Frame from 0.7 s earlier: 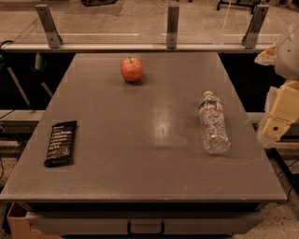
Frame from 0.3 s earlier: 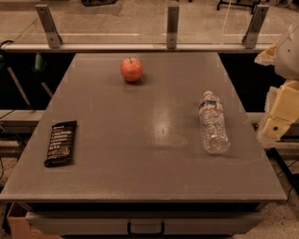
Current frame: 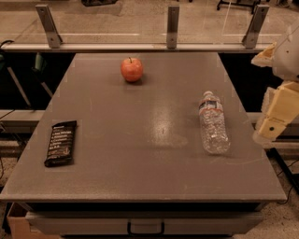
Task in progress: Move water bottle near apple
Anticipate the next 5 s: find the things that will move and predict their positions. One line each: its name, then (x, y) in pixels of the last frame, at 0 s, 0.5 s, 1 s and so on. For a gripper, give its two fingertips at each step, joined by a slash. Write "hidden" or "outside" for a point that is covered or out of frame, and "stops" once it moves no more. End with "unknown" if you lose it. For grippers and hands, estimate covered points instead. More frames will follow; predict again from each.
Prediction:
clear plastic water bottle: (214, 124) (214, 124) (214, 124) (214, 124) (214, 124) (215, 123) (220, 118) (234, 108) (239, 96) (224, 86) (194, 73)
robot gripper: (258, 141)/(252, 62) (229, 140)/(238, 71) (209, 137)/(231, 81) (198, 133)/(232, 93) (192, 134)/(238, 105) (196, 133)/(235, 119) (206, 129)/(232, 118) (221, 120)/(244, 109) (227, 109)/(248, 97) (213, 98)/(233, 87) (185, 85)/(204, 74)

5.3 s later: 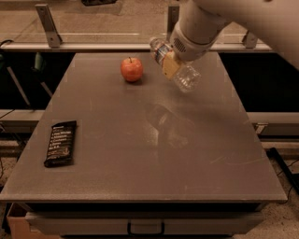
clear plastic water bottle: (175, 65) (165, 60) (160, 58) (155, 59) (156, 64) (155, 67) (156, 73) (157, 77) stops
robot gripper: (167, 78)/(185, 67) (158, 70)/(176, 60) (152, 67)/(170, 57) (147, 67)/(167, 57) (148, 72)/(168, 62) (147, 76)/(167, 65) (141, 78)/(175, 66) (136, 78)/(183, 65) (137, 77)/(185, 64) (153, 67)/(198, 58) (178, 57)/(213, 46)

